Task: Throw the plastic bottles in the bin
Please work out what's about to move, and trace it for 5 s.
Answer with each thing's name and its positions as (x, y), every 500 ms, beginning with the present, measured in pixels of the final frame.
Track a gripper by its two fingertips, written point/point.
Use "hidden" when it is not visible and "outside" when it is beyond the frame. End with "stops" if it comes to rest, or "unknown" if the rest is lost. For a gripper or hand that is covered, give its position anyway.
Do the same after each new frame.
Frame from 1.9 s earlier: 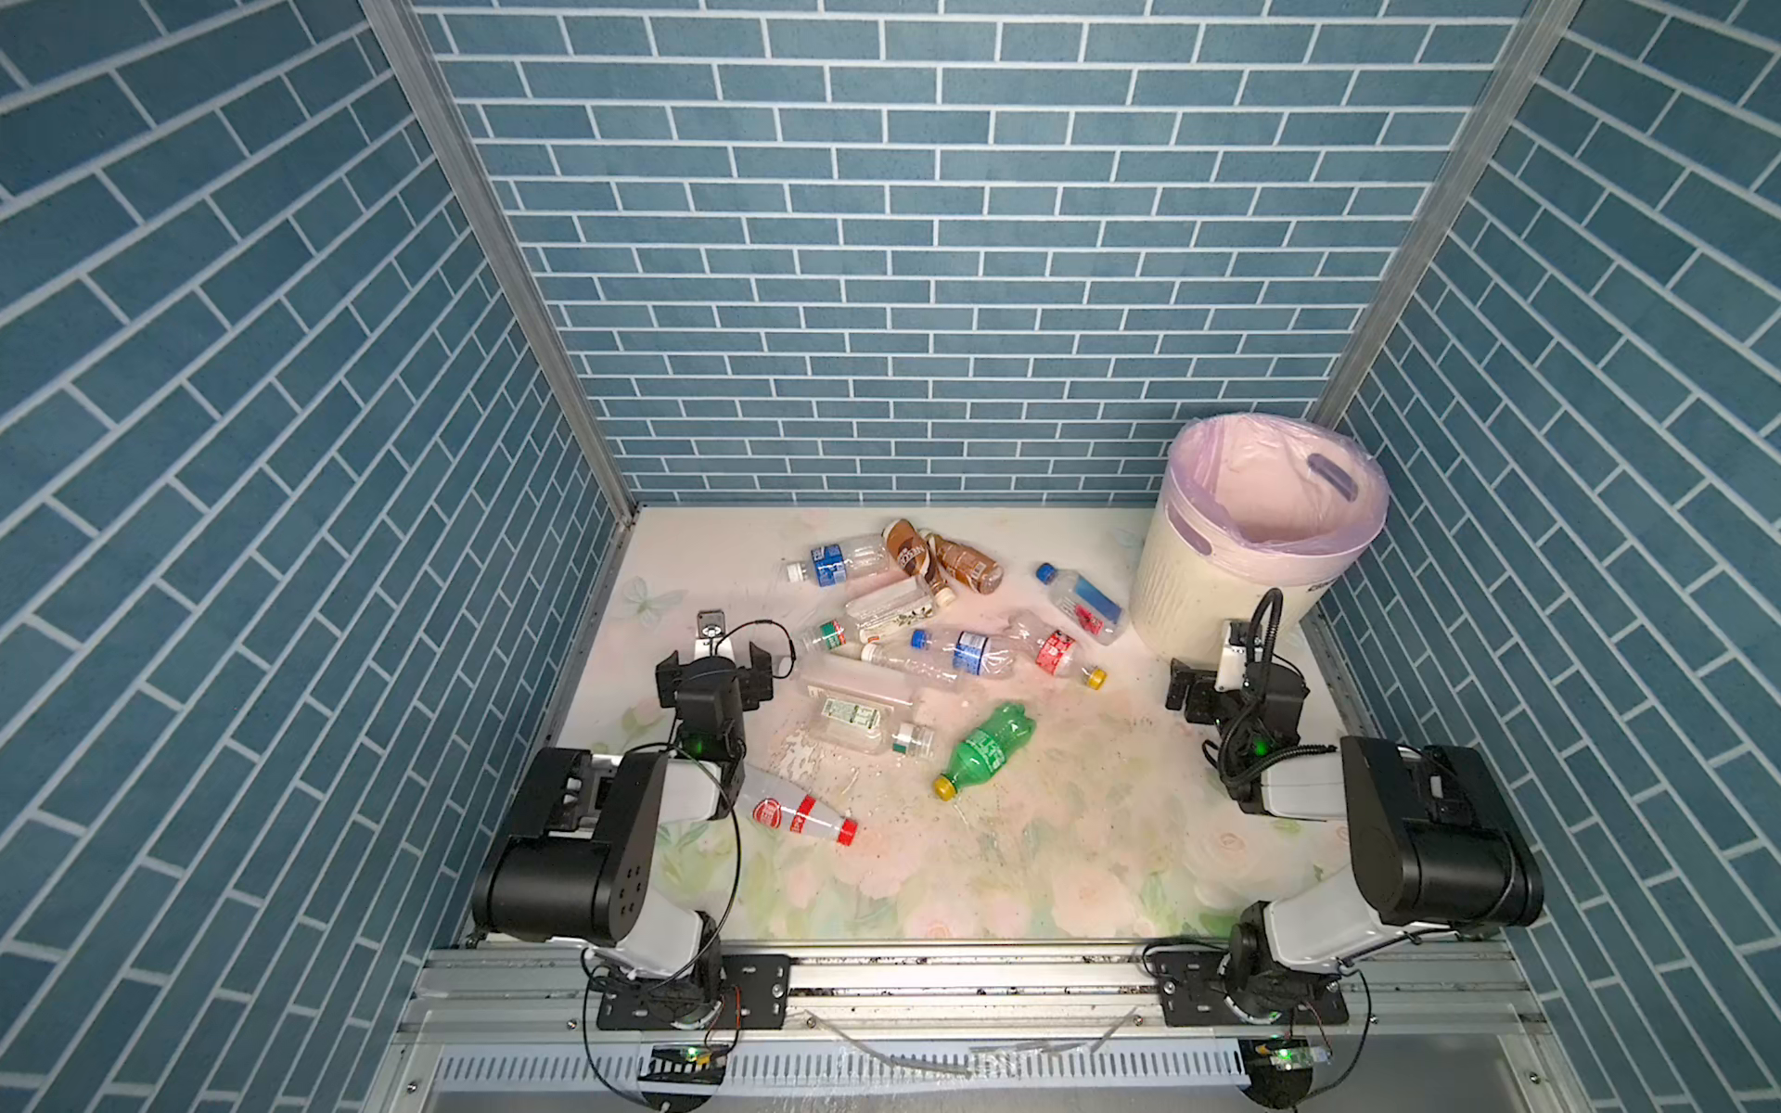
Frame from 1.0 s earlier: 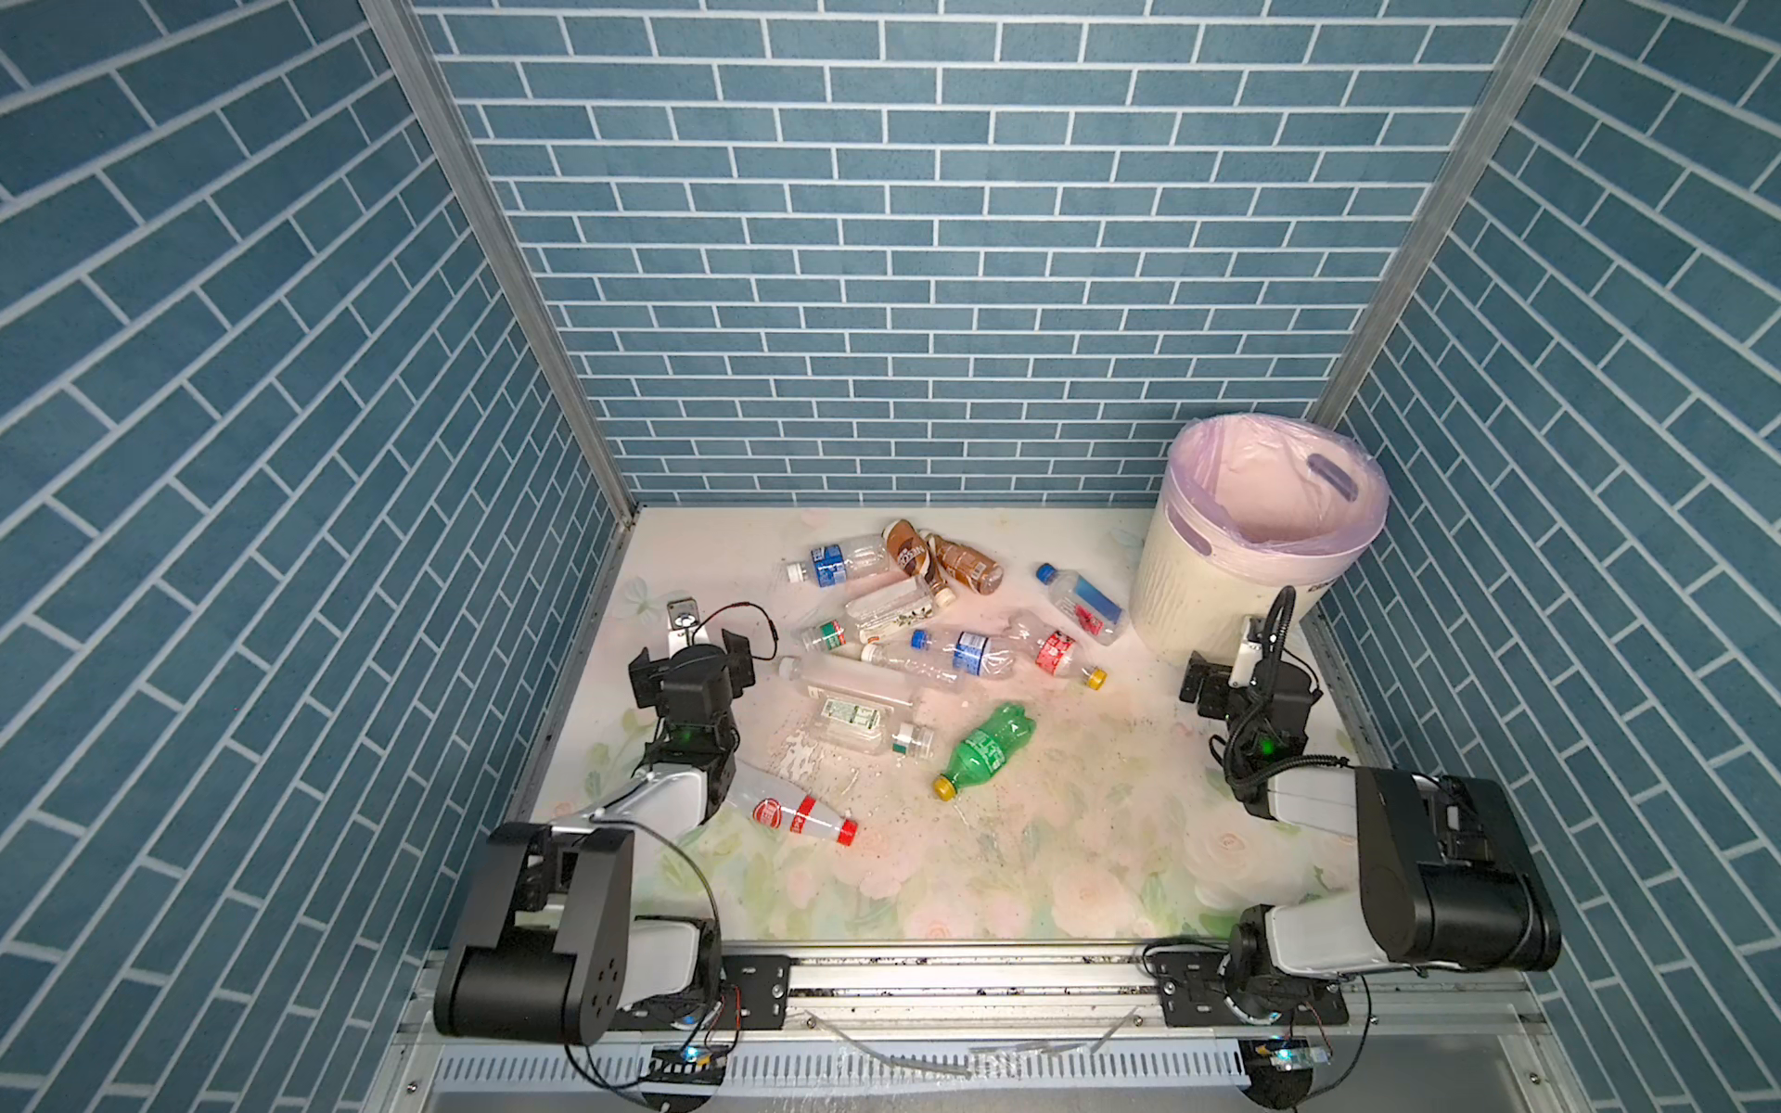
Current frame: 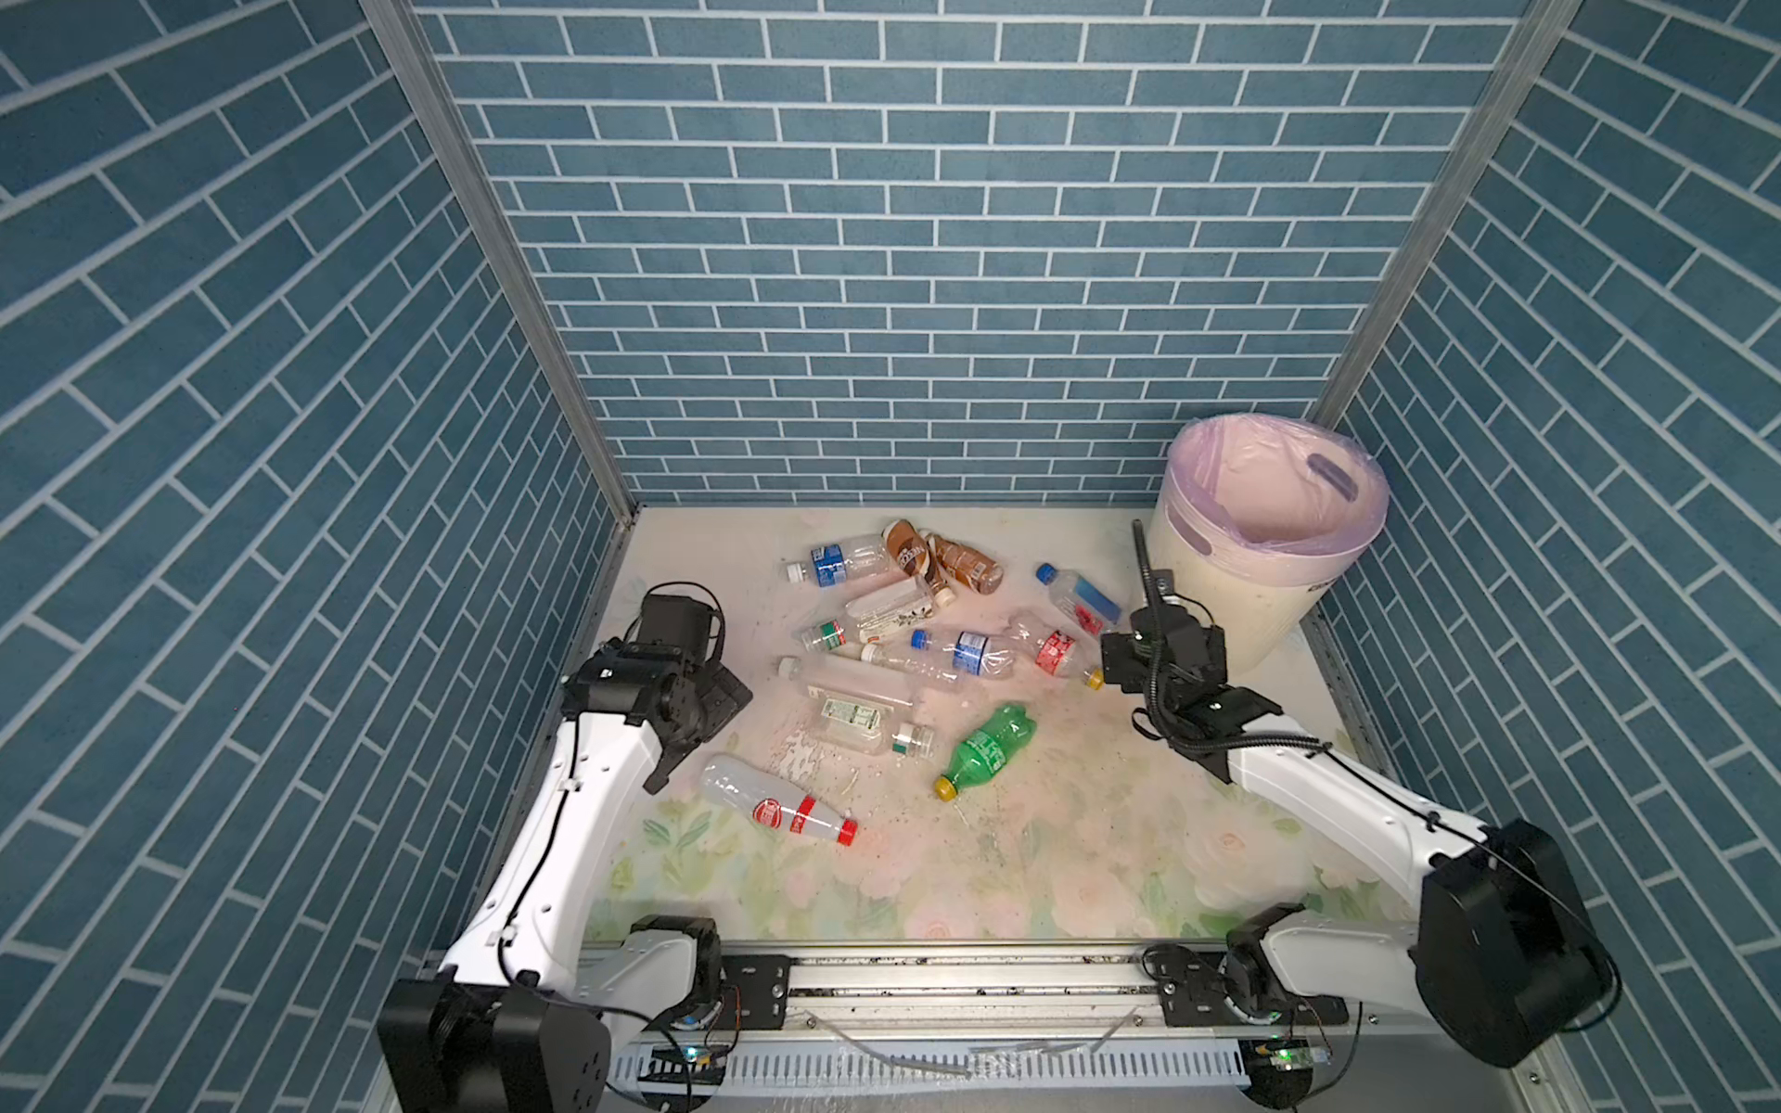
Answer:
clear bottle with red label and red cap: (776, 799) (776, 799) (777, 799) (778, 796) (784, 741) (882, 599) (943, 551) (962, 540) (973, 532) (1065, 474) (1307, 369)
robot's left gripper: (666, 764)/(727, 704) (697, 850)/(748, 781) (709, 828)/(754, 768) (721, 814)/(749, 780) (714, 718)/(740, 692) (825, 533)/(859, 515) (899, 491)/(932, 475) (913, 486)/(945, 468) (906, 489)/(953, 463) (887, 463)/(949, 427) (964, 446)/(1033, 428)
robot's right gripper: (1117, 637)/(1192, 631) (1079, 604)/(1153, 587) (1063, 614)/(1136, 592) (1056, 623)/(1127, 599) (1028, 608)/(1099, 588) (968, 561)/(1032, 545) (953, 540)/(1005, 530) (934, 524)/(972, 520) (937, 523)/(960, 521) (1052, 500)/(1076, 502) (1278, 383)/(1314, 387)

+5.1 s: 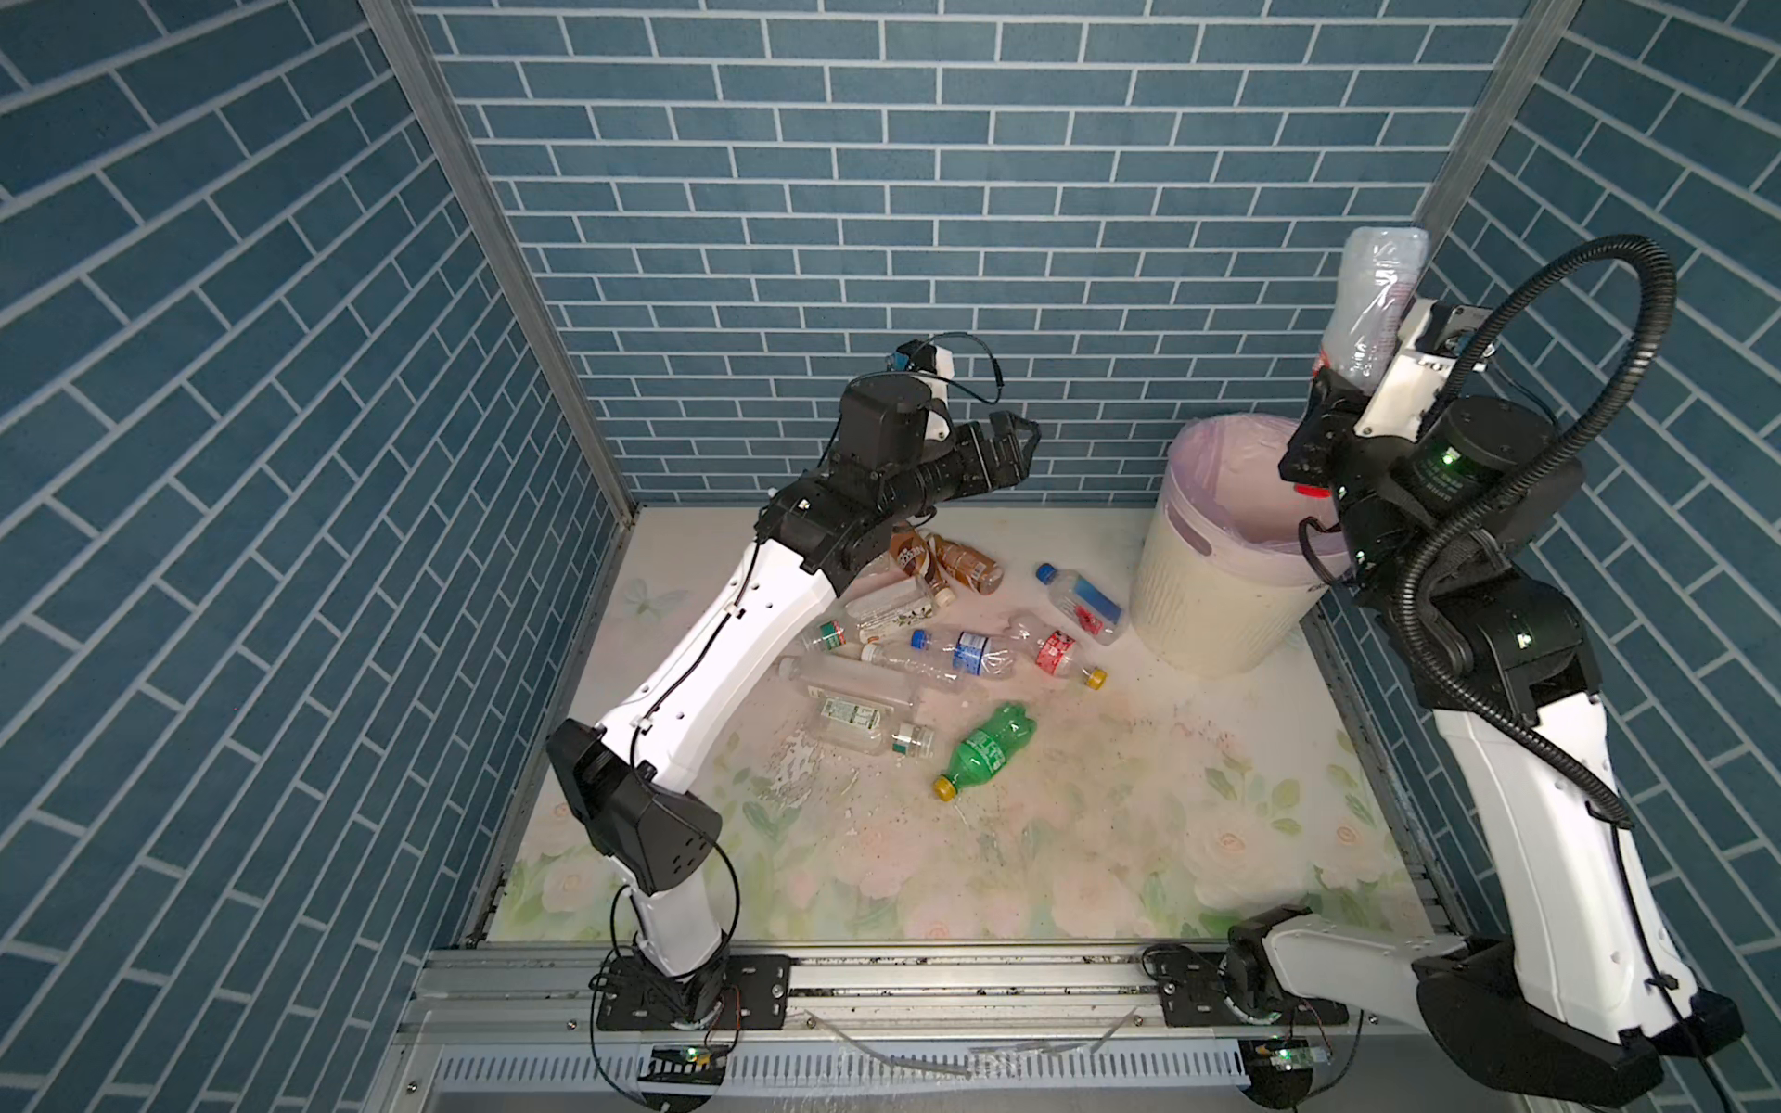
brown coffee bottle: (960, 562) (960, 562) (960, 562) (960, 562) (960, 562) (960, 562) (963, 561) (969, 560) (987, 520) (1020, 469) (1064, 466)
robot's left gripper: (967, 447)/(1036, 430) (967, 460)/(1036, 445) (963, 477)/(1033, 463) (878, 541)/(941, 517) (854, 577)/(906, 542) (853, 590)/(900, 553) (852, 597)/(898, 559) (853, 599)/(899, 559) (857, 591)/(903, 552) (916, 532)/(971, 506) (1009, 484)/(1072, 480)
robot's right gripper: (1317, 375)/(1354, 381) (1253, 443)/(1345, 460) (1261, 412)/(1357, 433) (1067, 453)/(1146, 448) (975, 537)/(1034, 523) (948, 559)/(996, 542) (951, 569)/(985, 557) (961, 566)/(986, 558) (974, 544)/(998, 537) (1036, 459)/(1066, 451) (1229, 377)/(1267, 373)

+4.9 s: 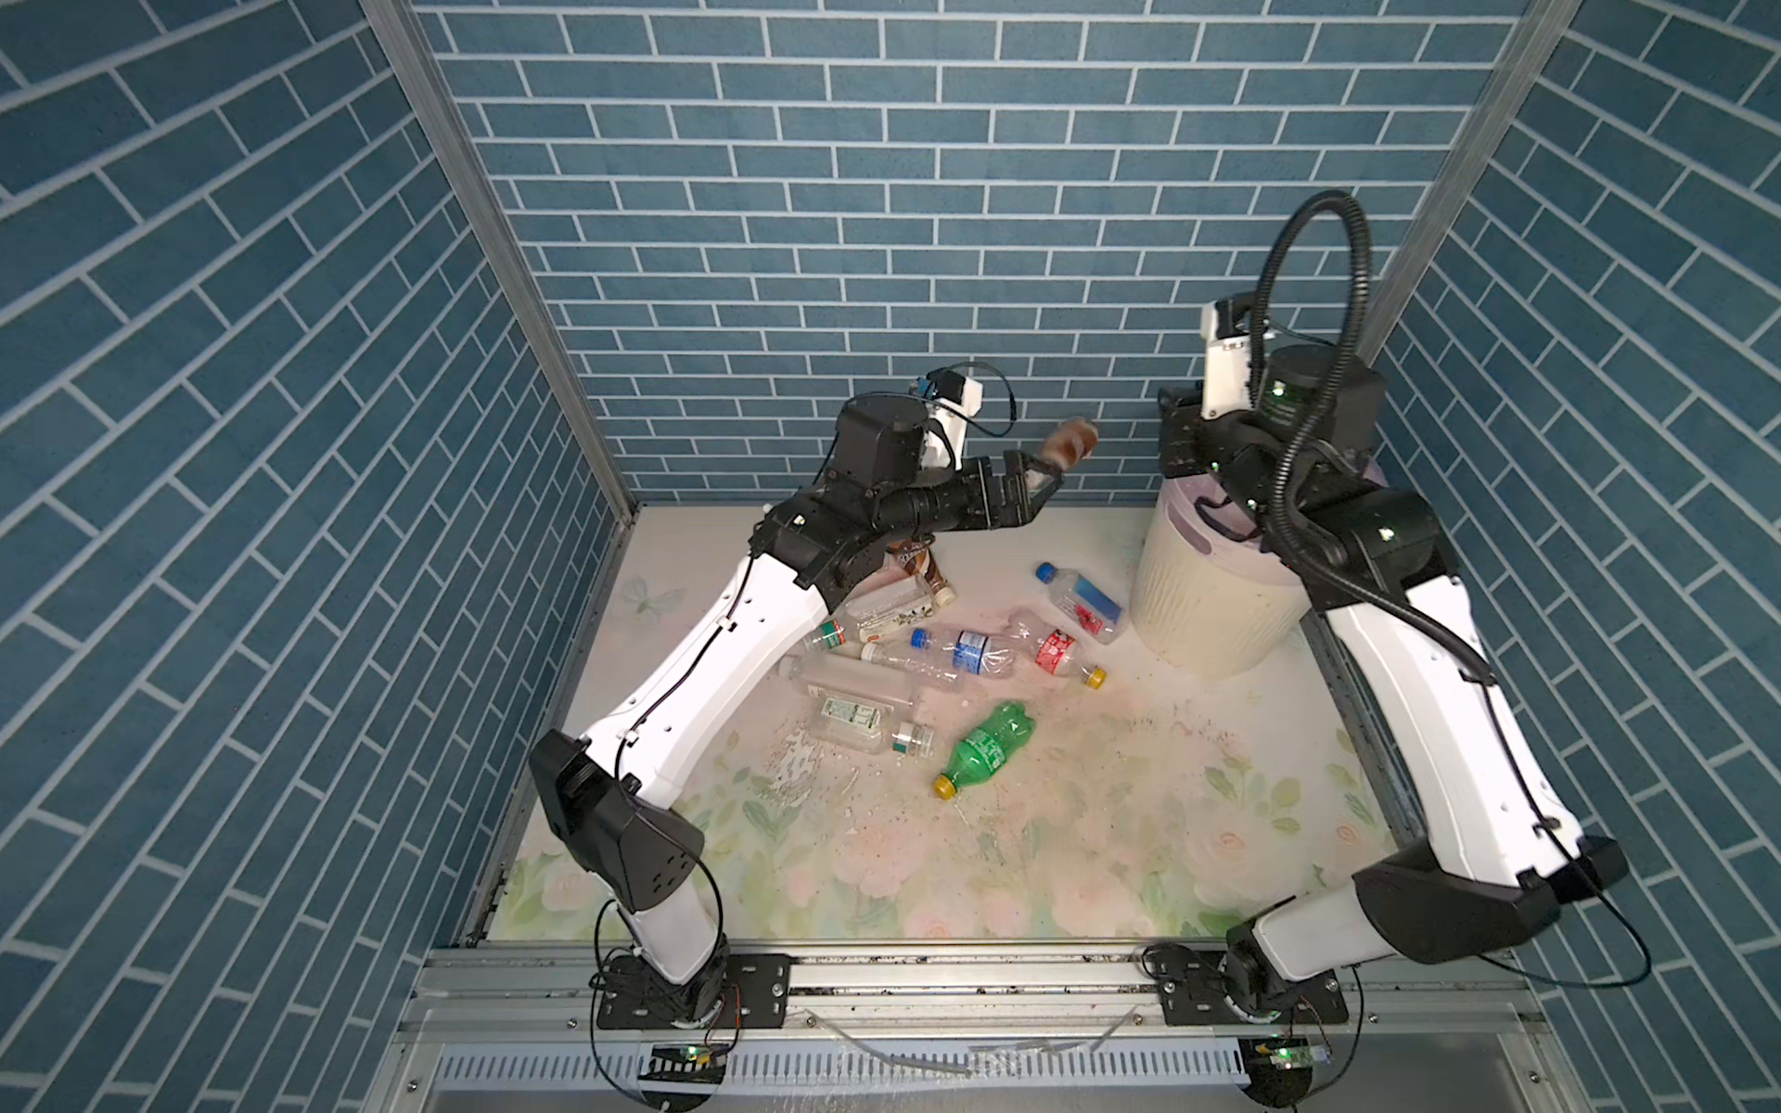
brown coffee bottle: (1055, 456) (1088, 493) stops
robot's left gripper: (998, 484)/(1061, 477) (1001, 500)/(1064, 495) (988, 514)/(1052, 506) (960, 540)/(1020, 522) (935, 550)/(989, 524) (924, 557)/(975, 529) (920, 570)/(970, 543) stops
robot's right gripper: (1167, 392)/(1201, 386) (1198, 429)/(1236, 424) (1152, 453)/(1191, 447) (1100, 467)/(1151, 465) (1023, 530)/(1082, 539) (1055, 503)/(1105, 531) (1071, 497)/(1109, 536) (1084, 482)/(1114, 525) (1100, 479)/(1125, 524) (1106, 474)/(1123, 512) (1112, 481)/(1119, 500)

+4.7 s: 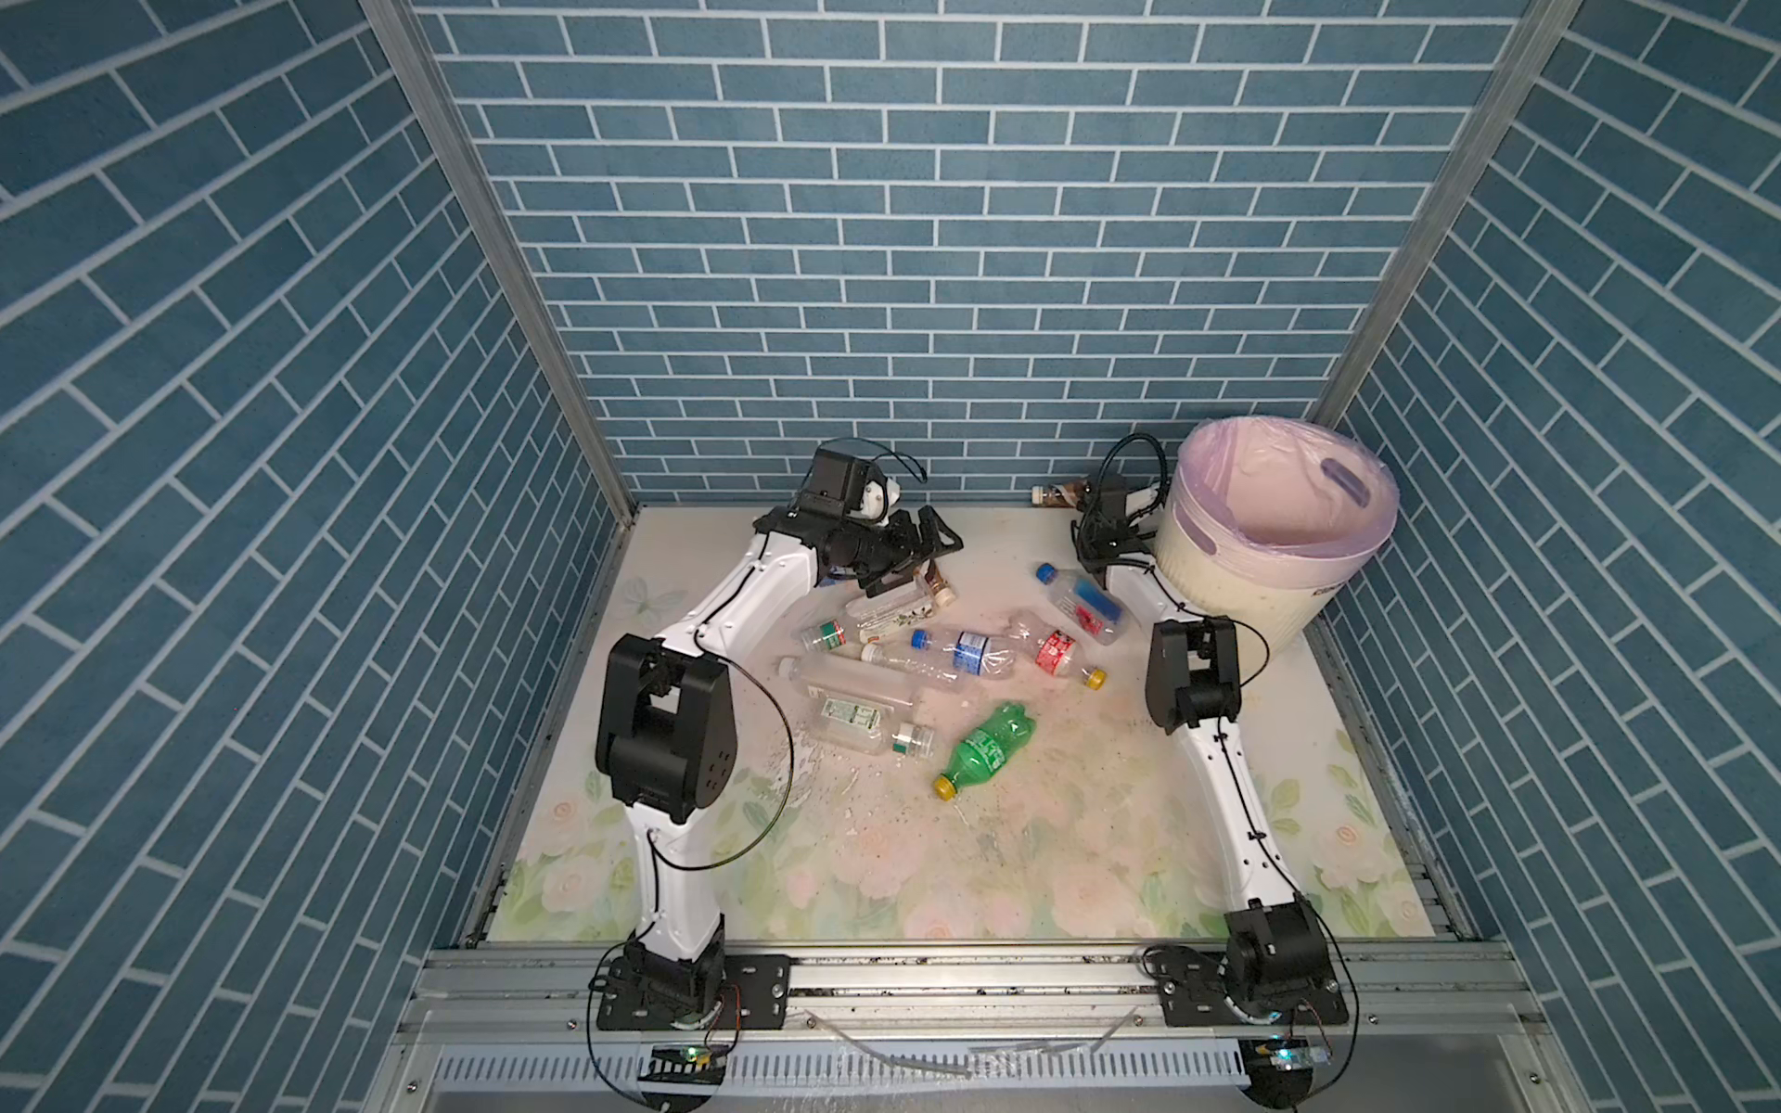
brown coffee bottle: (1085, 493) (1083, 493) (1077, 493) (1077, 493) (1077, 493) (1077, 493) (1077, 493) (1075, 493) (1065, 495) (1043, 502) (1016, 512)
robot's right gripper: (1108, 476)/(1120, 506) (1111, 481)/(1121, 504) (1108, 473)/(1126, 511) (1124, 453)/(1144, 498) (1118, 455)/(1138, 499) (1113, 453)/(1130, 496) (1101, 461)/(1114, 494) (1102, 466)/(1111, 488) (1099, 468)/(1107, 490) (1075, 471)/(1085, 493) (1039, 477)/(1055, 497)

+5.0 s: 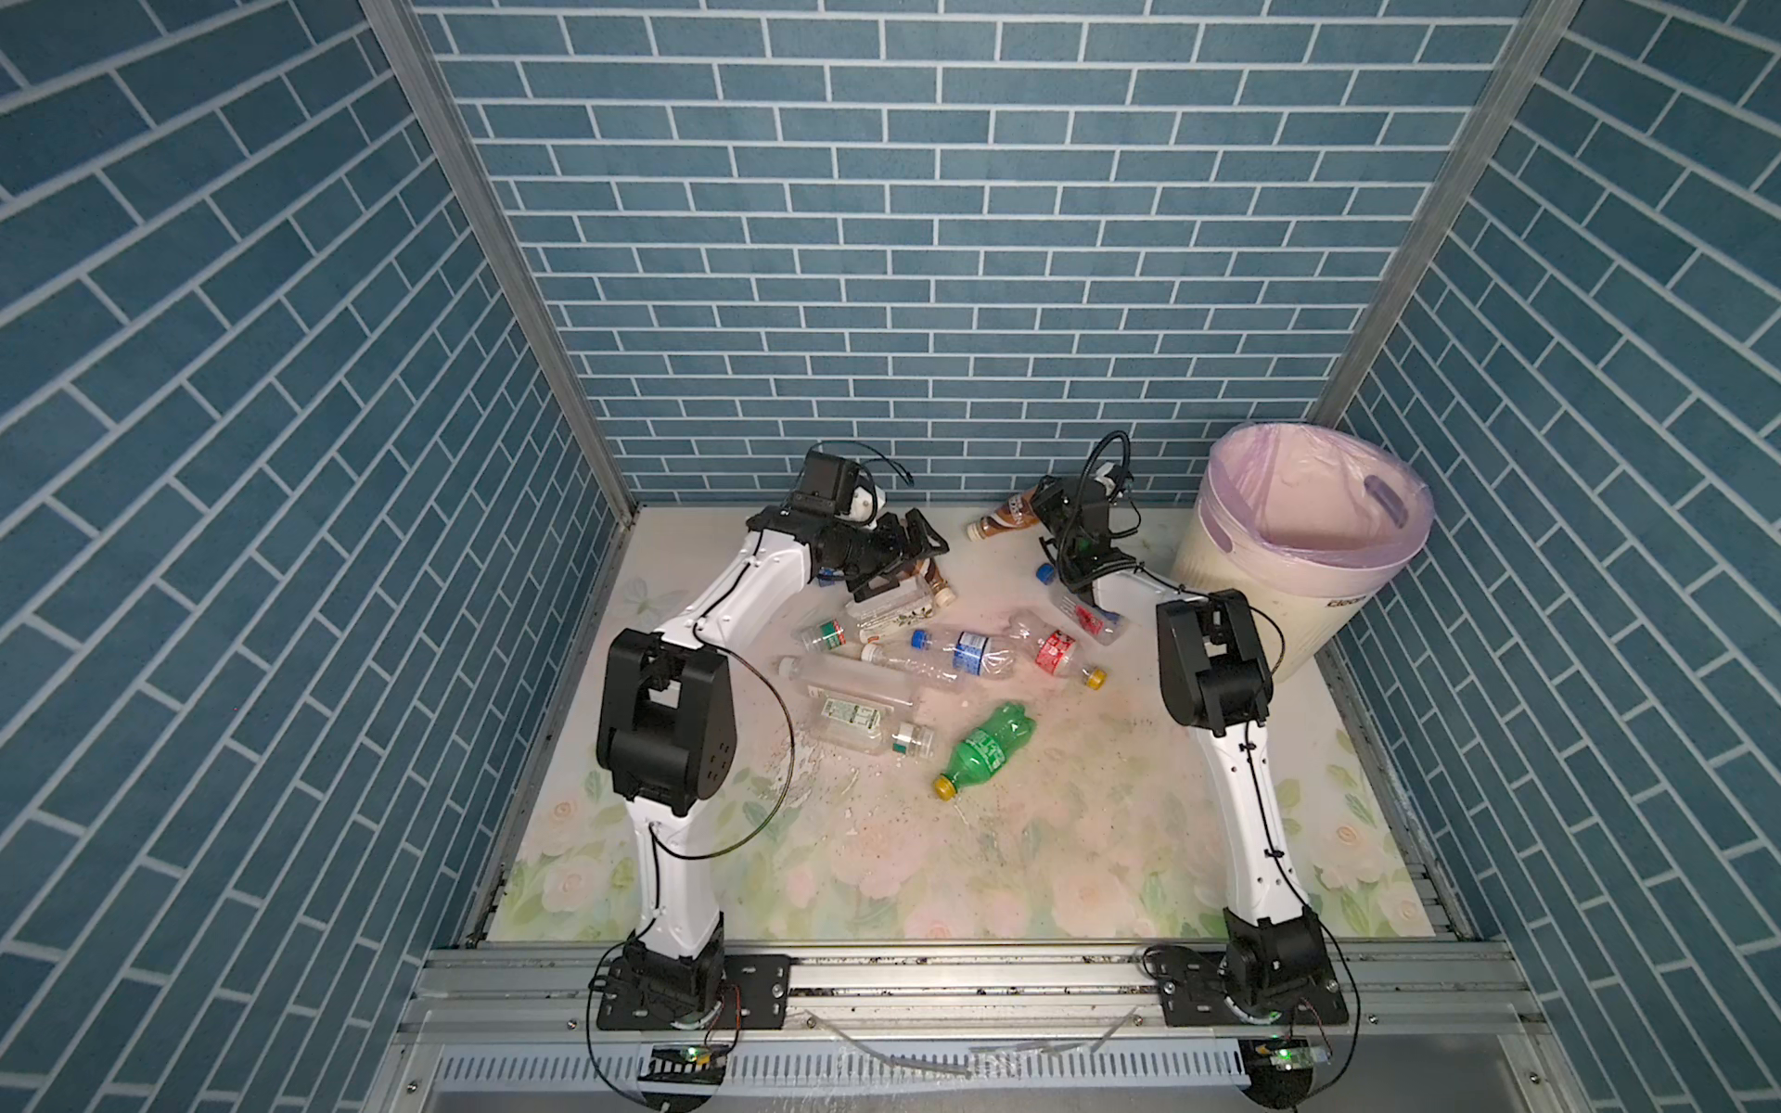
brown coffee bottle: (1016, 512) (1018, 470) (1104, 440) (1262, 426) hidden hidden hidden hidden hidden hidden hidden
cream bin with pink liner: (1291, 548) (1291, 548) (1291, 548) (1291, 548) (1291, 548) (1291, 548) (1291, 548) (1290, 548) (1266, 541) (1230, 524) (1216, 515)
robot's left gripper: (900, 579)/(945, 546) (889, 541)/(938, 509) (949, 494)/(1008, 475) (1018, 535)/(1083, 525) (1025, 526)/(1091, 518) (1010, 550)/(1076, 544) (995, 552)/(1063, 549) (987, 558)/(1056, 557) (981, 557)/(1051, 556) (966, 558)/(1038, 557) (941, 570)/(1014, 572)
robot's right gripper: (1039, 477)/(1055, 497) (1023, 427)/(1047, 442) (1116, 371)/(1153, 385) (1356, 342)/(1410, 365) (1405, 370)/(1459, 391) (1317, 375)/(1420, 402) (1210, 453)/(1294, 463) (1191, 483)/(1219, 485) (1183, 474)/(1186, 474) (1128, 464)/(1131, 464) (1106, 449)/(1165, 446)

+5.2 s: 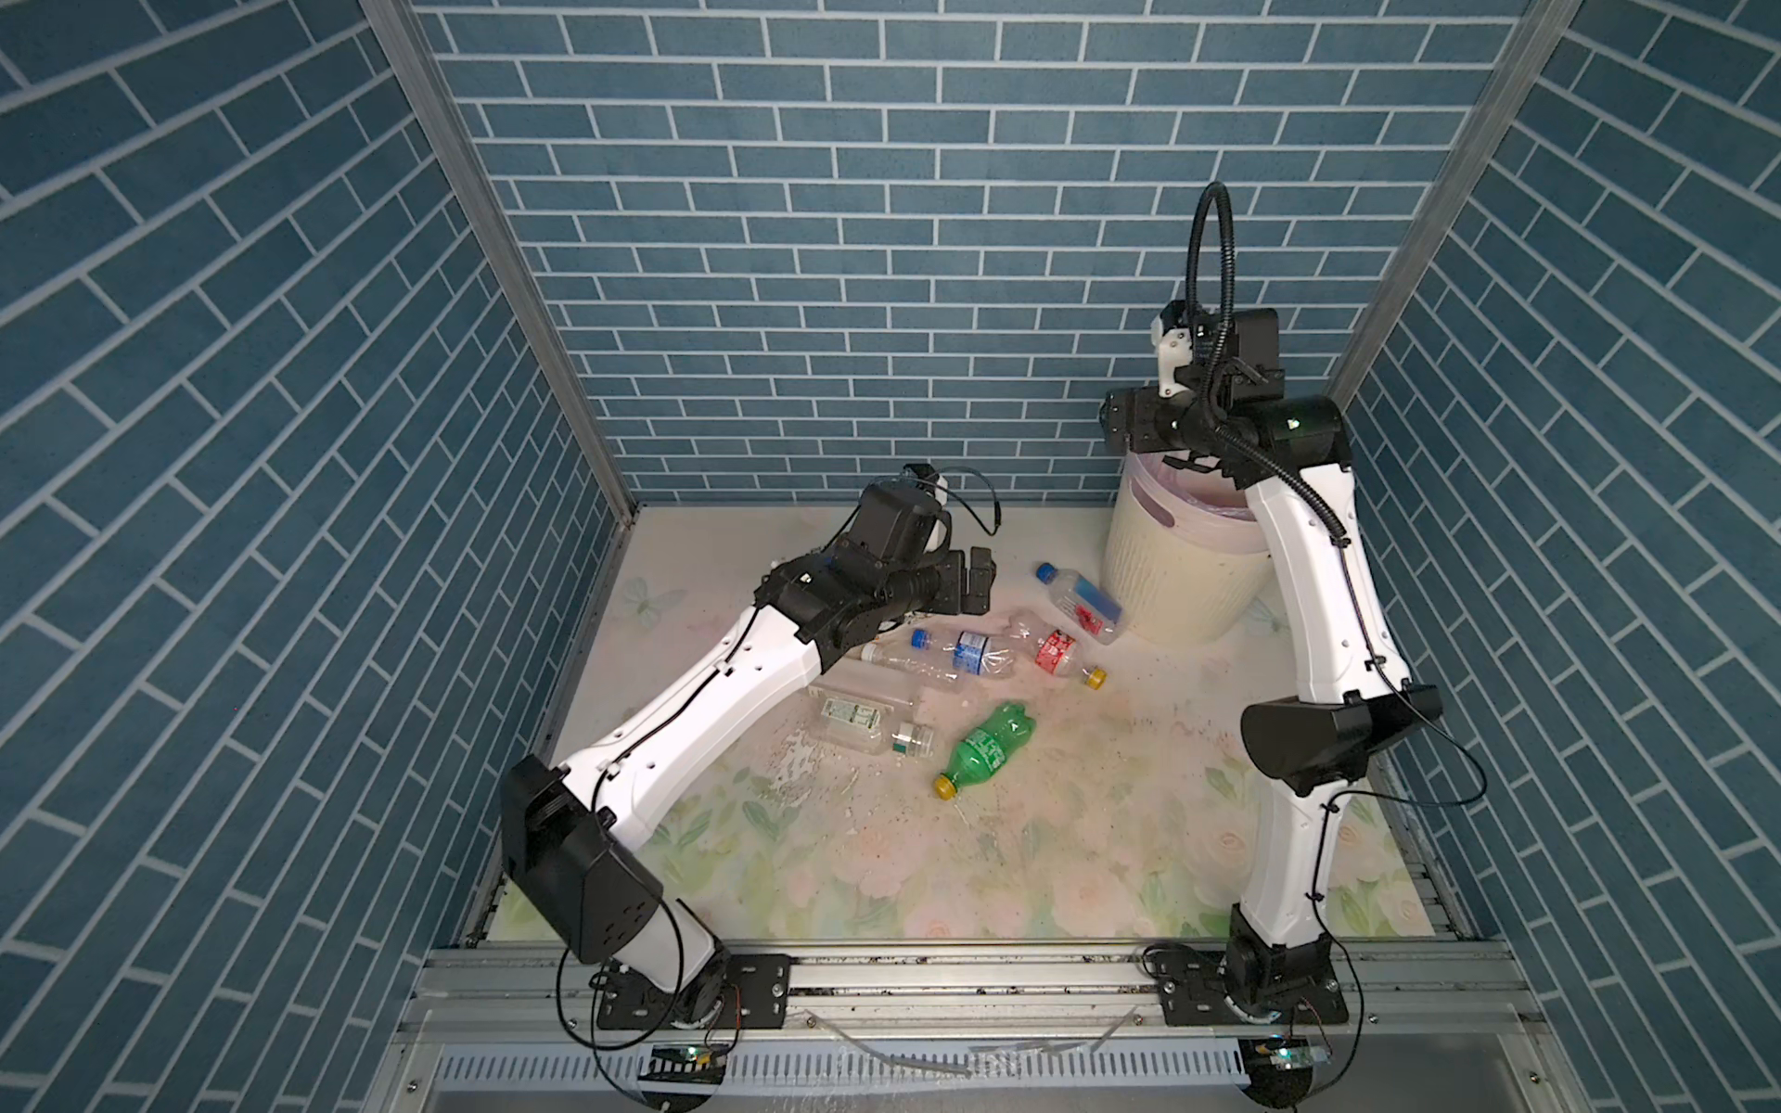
square water bottle with blue cap: (1082, 601) (1082, 601) (1082, 601) (1079, 602) (1070, 566) (1066, 484) (1286, 320) hidden hidden hidden hidden
robot's left gripper: (920, 565)/(993, 571) (887, 599)/(953, 593) (916, 612)/(973, 598) (943, 603)/(995, 587) (945, 602)/(997, 585) (968, 573)/(1024, 564) (1000, 560)/(1058, 560) (995, 573)/(1053, 573) (971, 598)/(1032, 598) (816, 587)/(883, 570) (796, 600)/(838, 552)
robot's right gripper: (1097, 416)/(1171, 408) (999, 543)/(1062, 522) (1027, 593)/(1082, 577) (1050, 607)/(1094, 596) (1058, 598)/(1081, 591) (1050, 495)/(1078, 487) (1259, 335)/(1307, 335) (1195, 426)/(1272, 431) (1215, 387)/(1313, 395) (1036, 528)/(1110, 518) (980, 555)/(1048, 543)

